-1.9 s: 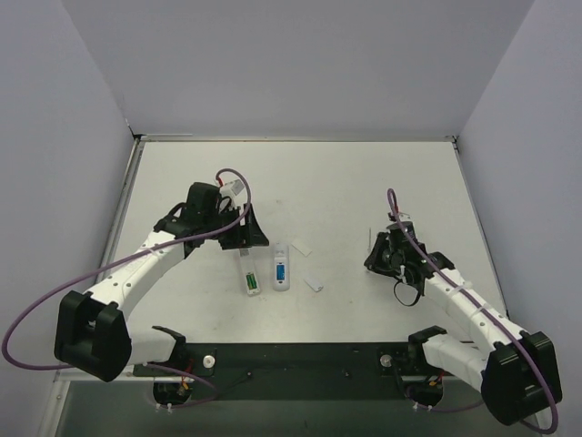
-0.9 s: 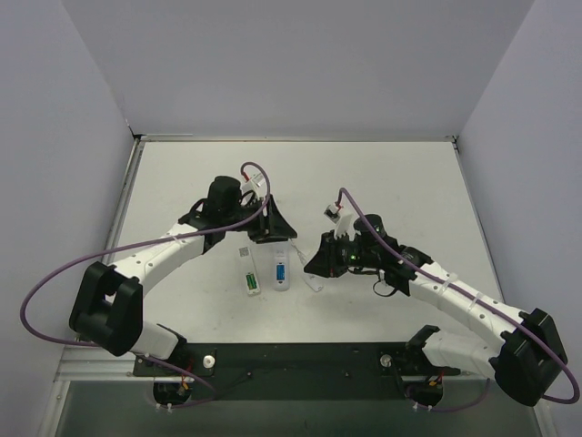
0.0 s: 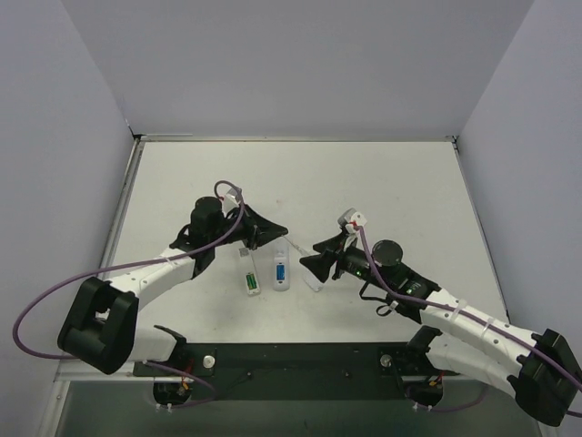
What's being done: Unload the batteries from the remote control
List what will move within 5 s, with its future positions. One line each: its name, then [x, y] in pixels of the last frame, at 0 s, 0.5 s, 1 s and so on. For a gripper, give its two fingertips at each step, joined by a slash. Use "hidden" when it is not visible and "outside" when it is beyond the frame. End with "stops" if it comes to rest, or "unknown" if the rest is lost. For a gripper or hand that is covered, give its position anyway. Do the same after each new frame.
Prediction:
thin clear-handled screwdriver: [299, 249] [298, 240] [292, 237] [292, 244] [285, 261] [278, 271] hidden hidden hidden hidden hidden
robot's left gripper: [287, 230]/[287, 230] [280, 222]/[280, 222] [279, 231]/[278, 218] [252, 233]/[260, 219] [236, 259]/[248, 247] [244, 269]/[257, 258] [241, 264]/[251, 254] [242, 279]/[243, 278] [245, 282]/[245, 282] [244, 282]/[247, 280] [244, 280]/[247, 277]
robot's right gripper: [301, 258]/[311, 247] [294, 250]/[303, 240] [298, 242]/[301, 239] [305, 248]/[307, 245] [288, 264]/[289, 260] [279, 272]/[279, 268] [267, 268]/[268, 264] [262, 275]/[263, 271] stops

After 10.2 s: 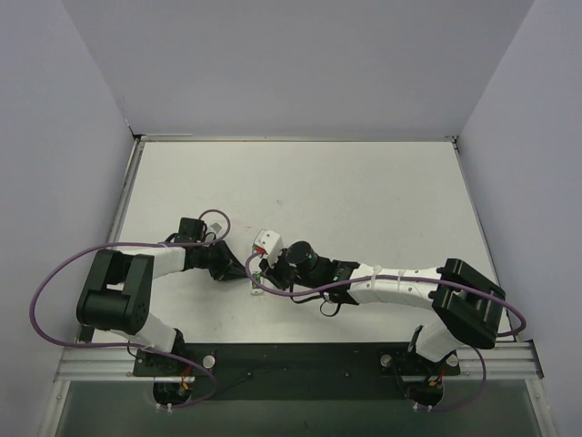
green battery: [255, 281] [255, 281] [255, 281] [255, 280] [257, 266] [266, 249] [272, 244] hidden hidden hidden [272, 244]
robot's right gripper: [261, 273]/[263, 270] [262, 273]/[265, 269] [264, 273]/[266, 270] [265, 274]/[267, 270] [267, 275]/[270, 271] [273, 284]/[275, 281] [284, 271]/[286, 268] [275, 271]/[277, 268] [269, 274]/[271, 271] stops

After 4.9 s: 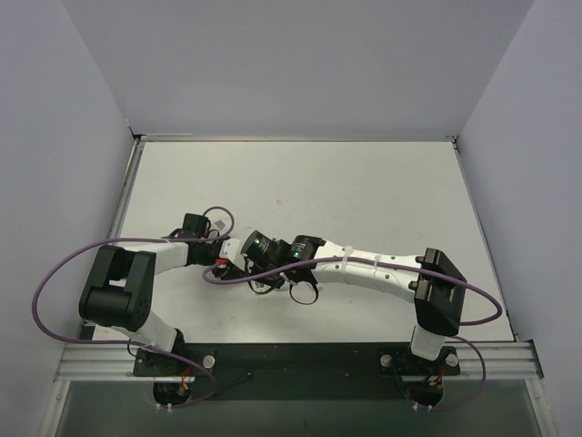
robot's right gripper: [267, 278]/[268, 273] [266, 278]/[266, 274] [265, 279]/[265, 274] [266, 278]/[266, 274] [264, 279]/[264, 274] [257, 276]/[257, 272] [261, 273]/[262, 269] [264, 270]/[265, 266] [269, 267]/[270, 264] [264, 269]/[266, 265] [265, 264]/[266, 260]

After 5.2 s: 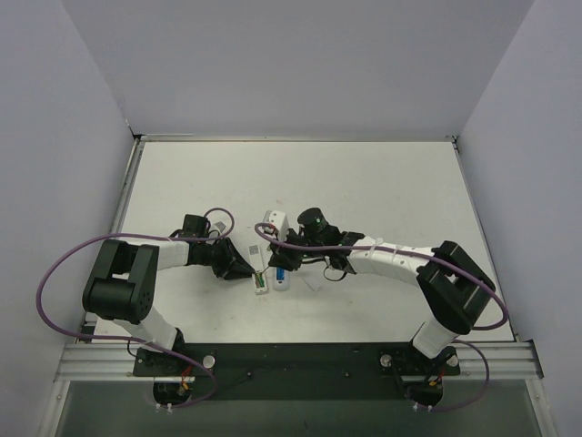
thin clear-handled screwdriver: [274, 263] [275, 262] [275, 262] [273, 263] [271, 266] [270, 280] hidden hidden hidden hidden hidden
green battery: [261, 280] [261, 280] [261, 280] [261, 280] [258, 306] [256, 314] stops
robot's left gripper: [251, 274]/[254, 271] [251, 274]/[254, 271] [251, 274]/[254, 271] [251, 274]/[254, 271] [251, 274]/[254, 271] [248, 275]/[254, 269] [243, 261]/[254, 253] [264, 251]/[273, 246] [268, 254]/[274, 250] [270, 260]/[276, 256] [272, 263]/[277, 260]
robot's right gripper: [269, 263]/[270, 260] [271, 262]/[272, 259] [271, 262]/[272, 259] [267, 266]/[268, 262] [265, 271]/[265, 267] [265, 277]/[266, 273] [280, 273]/[282, 269] [290, 258]/[292, 255] [285, 263]/[287, 259] [281, 266]/[282, 262] [274, 267]/[275, 263]

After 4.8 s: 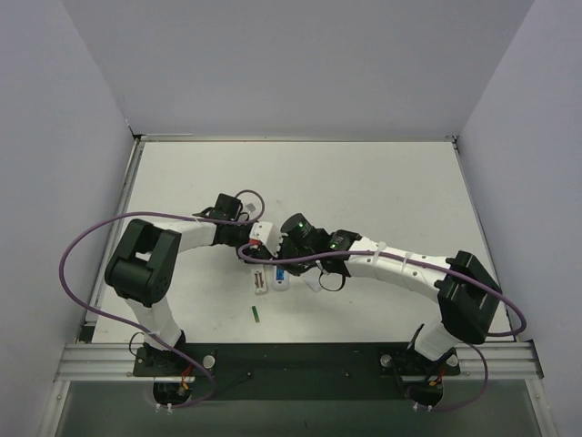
thin clear-handled screwdriver: hidden hidden hidden [298, 272] [300, 274] [302, 277] [302, 283] [303, 294] [312, 285] [318, 276] [324, 268]
rounded white remote control: [281, 267] [281, 267] [281, 267] [282, 267] [282, 267] [282, 267] [282, 267] [282, 267] [283, 267] [288, 267] [293, 268]
blue battery: [278, 272] [278, 272] [278, 272] [278, 272] [279, 280] [279, 299] [280, 313] [278, 312] stops
blue battery: [283, 272] [283, 272] [283, 272] [283, 272] [283, 272] [283, 272] [283, 272] [283, 272] [284, 272] [291, 270] [297, 269]
robot's left gripper: [270, 262]/[276, 258] [272, 263]/[277, 260] [273, 263]/[277, 260] [273, 263]/[277, 260] [273, 263]/[277, 260] [273, 263]/[277, 260] [273, 261]/[277, 258] [276, 247]/[284, 242] [269, 260]/[275, 257] [273, 266]/[279, 263] [283, 272]/[289, 269]
robot's right gripper: [278, 266]/[280, 262] [272, 267]/[273, 262] [282, 265]/[283, 261] [288, 267]/[290, 263] [290, 267]/[292, 264] [302, 283]/[304, 280] [299, 278]/[301, 275] [306, 298]/[309, 295] [317, 289]/[320, 286] [323, 277]/[326, 274] [326, 271]/[329, 268]

